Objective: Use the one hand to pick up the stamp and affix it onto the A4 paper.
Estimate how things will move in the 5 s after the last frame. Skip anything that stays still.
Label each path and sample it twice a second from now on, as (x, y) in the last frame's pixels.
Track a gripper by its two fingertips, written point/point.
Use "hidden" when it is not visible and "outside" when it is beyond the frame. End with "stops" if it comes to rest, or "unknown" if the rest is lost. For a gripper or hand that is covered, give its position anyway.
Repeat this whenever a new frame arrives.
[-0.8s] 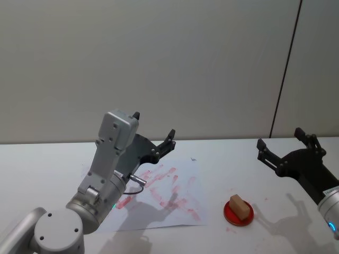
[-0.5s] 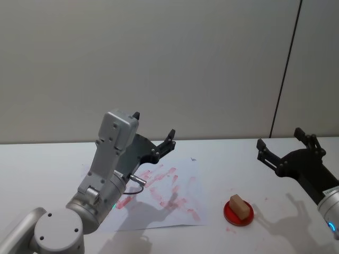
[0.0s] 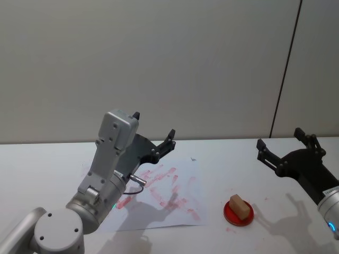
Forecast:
wooden stamp: (239, 207) (239, 207) (239, 207) (239, 207) (239, 207) (239, 207) (239, 207) (235, 210) (232, 203) (204, 181) (179, 186)
robot's right gripper: (261, 144)/(296, 133) (264, 148)/(299, 137) (272, 178)/(305, 166) (250, 204)/(280, 188) (236, 212)/(264, 196) (225, 214)/(252, 198) (222, 216)/(244, 202) (228, 213)/(237, 207) (227, 208)/(234, 204) (199, 180)/(205, 176) (168, 185)/(174, 180)

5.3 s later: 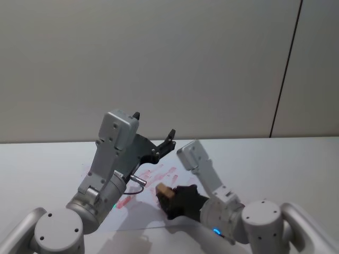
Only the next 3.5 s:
wooden stamp: (166, 194) (162, 201) (165, 201) (184, 178) (210, 173) (226, 189) (233, 199) (237, 207)
robot's right gripper: (161, 197)/(166, 193) (158, 207)/(164, 202) (162, 206)/(167, 202) (171, 178)/(177, 174) (205, 176)/(211, 172) (222, 195)/(228, 191) (231, 203)/(236, 199) (232, 208)/(240, 202)

